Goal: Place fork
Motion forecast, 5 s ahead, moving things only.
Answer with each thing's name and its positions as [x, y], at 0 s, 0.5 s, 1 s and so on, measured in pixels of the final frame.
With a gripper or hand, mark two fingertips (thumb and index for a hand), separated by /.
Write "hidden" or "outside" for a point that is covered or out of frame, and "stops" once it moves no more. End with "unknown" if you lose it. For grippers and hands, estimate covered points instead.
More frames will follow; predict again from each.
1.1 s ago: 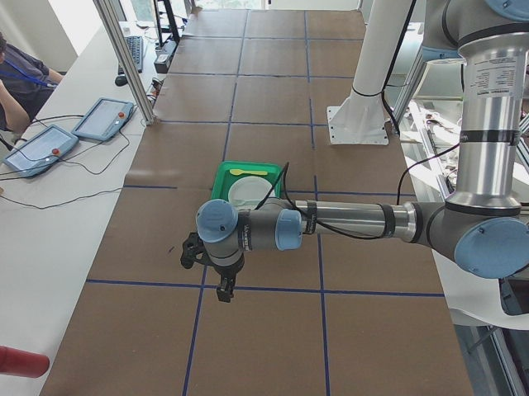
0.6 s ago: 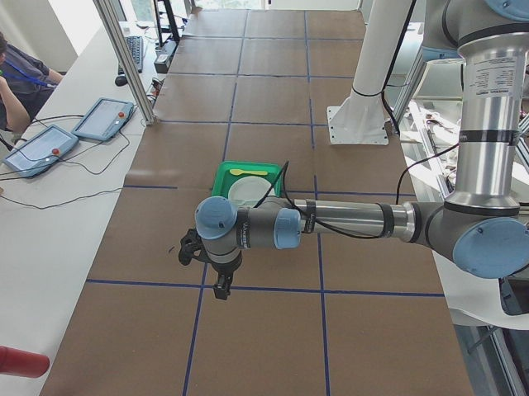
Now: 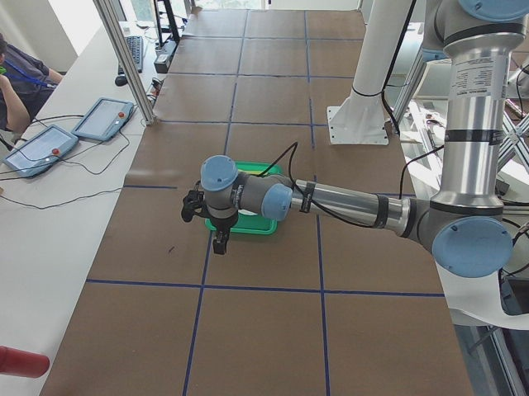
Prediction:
black robot gripper: [219, 254]/[222, 249] [228, 226]/[230, 221] [235, 202]/[237, 198] [240, 204]/[242, 200] [246, 206]/[246, 202] [246, 208]/[247, 203] [247, 209]/[248, 203] [248, 207]/[248, 203] [248, 202]/[249, 199] [247, 200]/[248, 198] [243, 209]/[244, 206]
person's hand: [2, 73]/[0, 70] [3, 71]/[0, 68] [4, 70]/[0, 67] [5, 68]/[0, 63] [5, 66]/[1, 60] [6, 65]/[2, 59] [7, 64]/[3, 58] [8, 64]/[4, 57] [9, 64]/[4, 57] stops

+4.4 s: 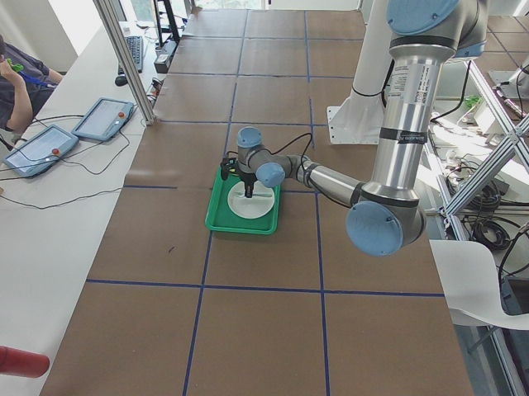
pale green plastic fork: [253, 195] [249, 203] [246, 212] [244, 218] [243, 222] [243, 224] [243, 224] hidden hidden hidden hidden
black robot gripper: [248, 198]/[249, 196] [244, 206]/[245, 204] [241, 215]/[242, 212] [238, 221]/[239, 218] [236, 224]/[238, 221] [230, 223]/[231, 220] [217, 219]/[220, 215] [218, 242]/[221, 238] [222, 272]/[225, 268] [226, 302]/[229, 297] [228, 301]/[231, 296]

